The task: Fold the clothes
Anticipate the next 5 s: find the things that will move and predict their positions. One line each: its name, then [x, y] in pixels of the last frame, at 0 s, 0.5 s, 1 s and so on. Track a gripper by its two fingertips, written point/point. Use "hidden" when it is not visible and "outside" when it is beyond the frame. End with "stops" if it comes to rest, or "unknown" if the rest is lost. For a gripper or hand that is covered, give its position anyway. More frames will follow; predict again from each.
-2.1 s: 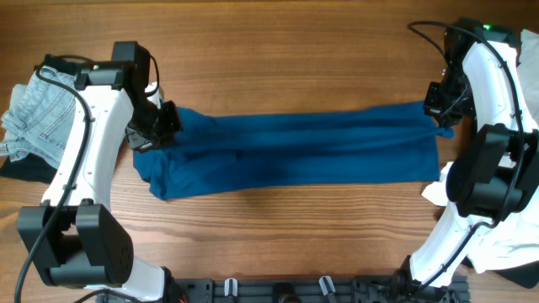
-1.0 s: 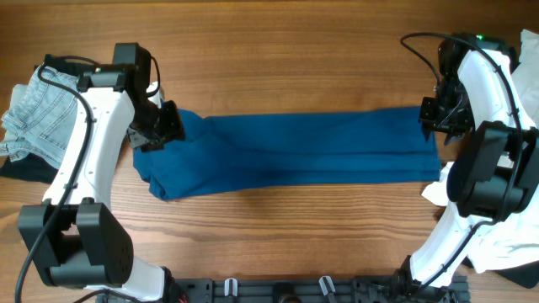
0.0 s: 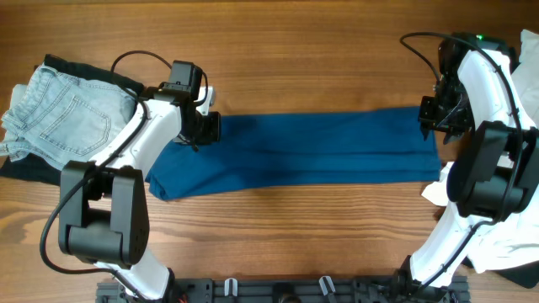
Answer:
robot's left gripper: [212, 137]/[212, 137] [203, 132]/[222, 132] [207, 138]/[220, 138] [212, 126]/[213, 126] [207, 123]/[230, 124] [159, 147]/[183, 141] [168, 126]/[171, 125] [165, 132]/[175, 130] [170, 123]/[170, 123] [150, 129]/[173, 123] [144, 132]/[163, 124]

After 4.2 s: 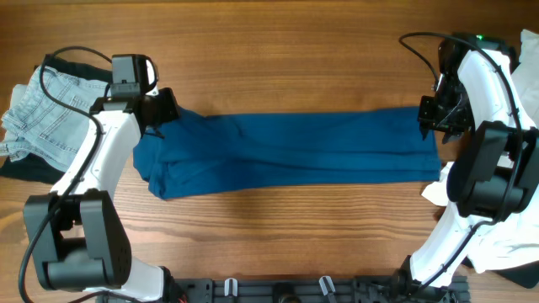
robot's left gripper: [165, 108]/[166, 107] [131, 137]/[154, 128] [161, 132]/[161, 131] [148, 153]/[155, 149] [141, 141]/[167, 128] stops
robot's right gripper: [425, 138]/[442, 142] [425, 138]/[442, 142] [425, 138]/[441, 142] [426, 137]/[442, 141] [409, 152]/[436, 160] [393, 149]/[400, 151] [419, 148]/[438, 154] [416, 124]/[433, 130] [416, 119]/[430, 124] [413, 122]/[420, 124] [430, 154]/[430, 154]

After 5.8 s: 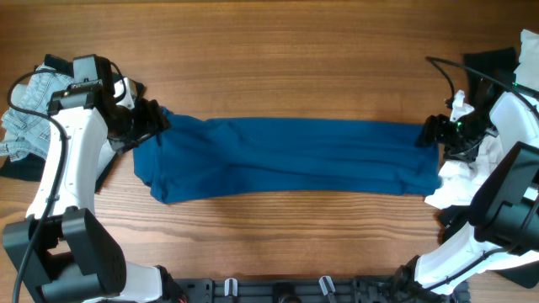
blue polo shirt: [280, 157] [280, 157] [283, 157] [281, 155] [267, 155] stops
robot's left gripper: [142, 139]/[168, 125] [143, 141]/[169, 127] [143, 143]/[169, 129] [143, 143]/[169, 129] [143, 143]/[169, 129] [143, 143]/[169, 129] [143, 143]/[169, 129] [143, 144]/[170, 130] [143, 145]/[170, 130] [145, 147]/[177, 135] [169, 154]/[196, 151]
robot's right gripper: [416, 145]/[443, 156] [406, 160]/[433, 174] [412, 162]/[413, 162] [422, 136]/[423, 136] [337, 131]/[338, 131] [321, 143]/[332, 141] [330, 138]/[341, 137] [303, 171]/[312, 169] [305, 175]/[311, 174] [291, 149]/[328, 143] [300, 142]/[338, 140]

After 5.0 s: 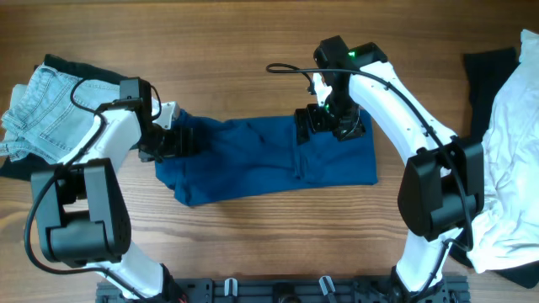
blue polo shirt: [265, 155] [269, 156] [237, 149] [288, 146] [291, 153] [291, 153] [291, 153] [292, 153] [295, 152] [294, 153] [292, 157]
robot's left gripper: [169, 154]/[196, 151] [186, 159]/[186, 159] [152, 136]/[153, 136] [289, 122]/[289, 122] [311, 118]/[334, 122] [229, 98]/[251, 94] [228, 121]/[250, 117] [229, 120]/[251, 116] [228, 120]/[252, 116] [237, 86]/[261, 85] [246, 139]/[250, 139]
robot's right gripper: [300, 142]/[338, 140] [309, 138]/[348, 137] [366, 122]/[405, 131] [365, 126]/[405, 133] [366, 129]/[406, 137] [312, 152]/[343, 149] [328, 149]/[329, 149] [351, 139]/[361, 140] [331, 146]/[332, 146] [349, 148]/[355, 149] [326, 168]/[333, 169]

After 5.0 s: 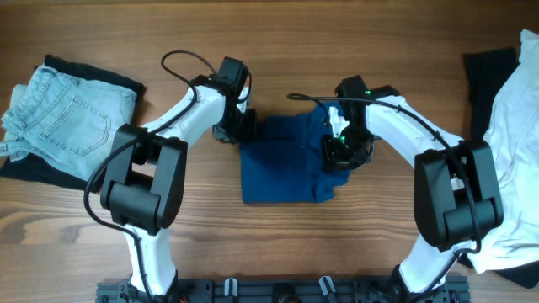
blue polo shirt: [292, 157] [295, 156] [294, 155] [175, 136] [56, 116] [50, 125] stops
robot's left gripper: [246, 139]/[250, 139] [226, 144]/[256, 138] [280, 129]/[303, 134] [207, 80]/[209, 80] [33, 100]/[35, 98] outside/[6, 76] [188, 90]/[229, 86] [127, 119]/[184, 125] [138, 168]/[187, 171] [144, 172]/[191, 175] [144, 173]/[191, 175]
robot's right gripper: [326, 168]/[333, 169] [344, 116]/[363, 116] [343, 113]/[381, 113] [350, 115]/[385, 115] [351, 117]/[386, 118] [344, 107]/[385, 109] [357, 99]/[395, 110] [378, 119]/[423, 125] [381, 137]/[425, 142] [380, 139]/[424, 145] [372, 145]/[414, 152]

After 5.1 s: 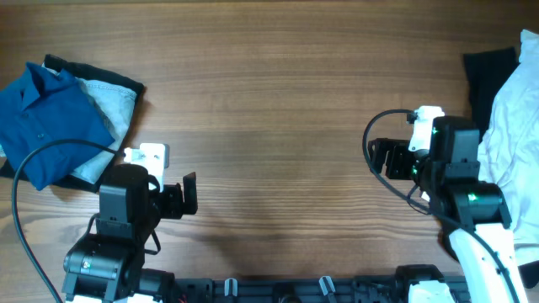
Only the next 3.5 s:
robot's left gripper: [144, 172]/[191, 175] [144, 173]/[191, 176] [144, 173]/[191, 176] [144, 173]/[191, 176] [137, 164]/[183, 165] [133, 158]/[179, 158] [139, 162]/[183, 161] [139, 162]/[183, 161]
robot's right gripper: [371, 144]/[413, 147] [374, 152]/[421, 142] [368, 161]/[412, 151] stops

